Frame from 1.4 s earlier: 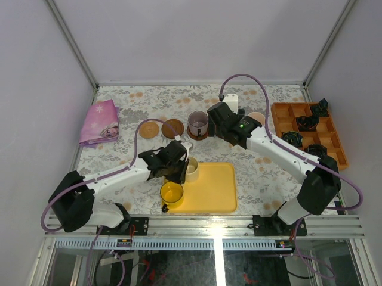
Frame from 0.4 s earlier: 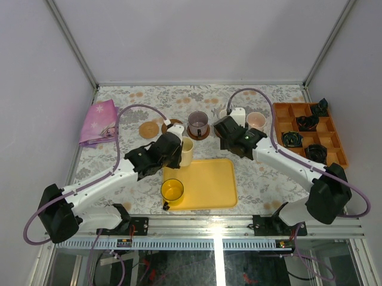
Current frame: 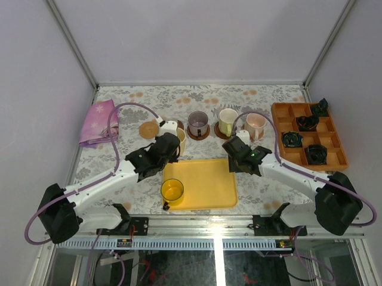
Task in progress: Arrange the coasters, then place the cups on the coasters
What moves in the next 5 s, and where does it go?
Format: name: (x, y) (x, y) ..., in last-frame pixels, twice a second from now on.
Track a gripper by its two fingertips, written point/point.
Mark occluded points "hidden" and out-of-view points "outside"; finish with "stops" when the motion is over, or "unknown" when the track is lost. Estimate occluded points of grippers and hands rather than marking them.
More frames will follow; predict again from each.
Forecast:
cream mug: (177, 142) (173, 135) (170, 127) (169, 122) stops
robot's left gripper: (172, 150)/(174, 150) (163, 134)/(165, 133) (163, 131)/(166, 130) (165, 130)/(168, 130) (167, 129)/(170, 128) (169, 127)/(171, 127) (169, 127)/(171, 126) (169, 129)/(171, 129) (164, 127)/(173, 126) (158, 119)/(175, 116) (149, 133)/(169, 130)
robot's right gripper: (233, 166)/(242, 166) (232, 174)/(236, 174) (234, 178)/(235, 177) (234, 178)/(234, 178) (234, 179)/(234, 179) (233, 180)/(233, 180) (233, 180)/(233, 180) (233, 180)/(233, 180) (233, 180)/(233, 180) (234, 180)/(234, 180) (231, 174)/(235, 173)

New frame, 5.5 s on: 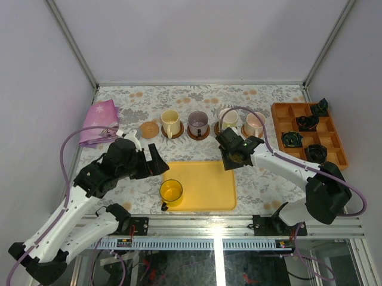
yellow mug with black handle: (171, 193) (171, 193) (171, 193) (171, 192) (172, 189) (176, 171) hidden (143, 123) (145, 120) stops
robot's left gripper: (151, 171)/(170, 167) (153, 193)/(169, 190) (156, 203)/(172, 202) (164, 206)/(177, 208) (170, 202)/(172, 202) (174, 189)/(176, 190) (161, 163)/(164, 163) (147, 144)/(149, 144) (146, 131)/(148, 130) stops
robot's right gripper: (227, 167)/(232, 166) (220, 162)/(225, 161) (218, 160)/(222, 159) (218, 160)/(222, 159) (218, 160)/(222, 159) (220, 161)/(224, 160) (229, 160)/(232, 159) (239, 153)/(242, 153) (246, 147)/(249, 147) (246, 146)/(250, 146) (244, 145)/(248, 145)

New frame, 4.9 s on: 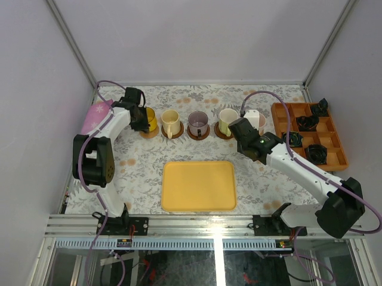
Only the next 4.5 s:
robot's left gripper: (145, 130)/(147, 129) (144, 133)/(146, 132) (145, 134)/(147, 134) (145, 134)/(148, 134) (138, 133)/(151, 131) (133, 136)/(147, 134) (131, 137)/(145, 134) (125, 127)/(146, 122) (112, 130)/(133, 122) (103, 137)/(124, 126)
robot's right gripper: (244, 145)/(248, 145) (244, 145)/(248, 145) (243, 145)/(247, 145) (242, 145)/(245, 145) (241, 145)/(245, 145) (241, 146)/(244, 146) (240, 146)/(243, 146) (243, 139)/(264, 141) (280, 118)/(302, 127) (284, 120)/(307, 130)

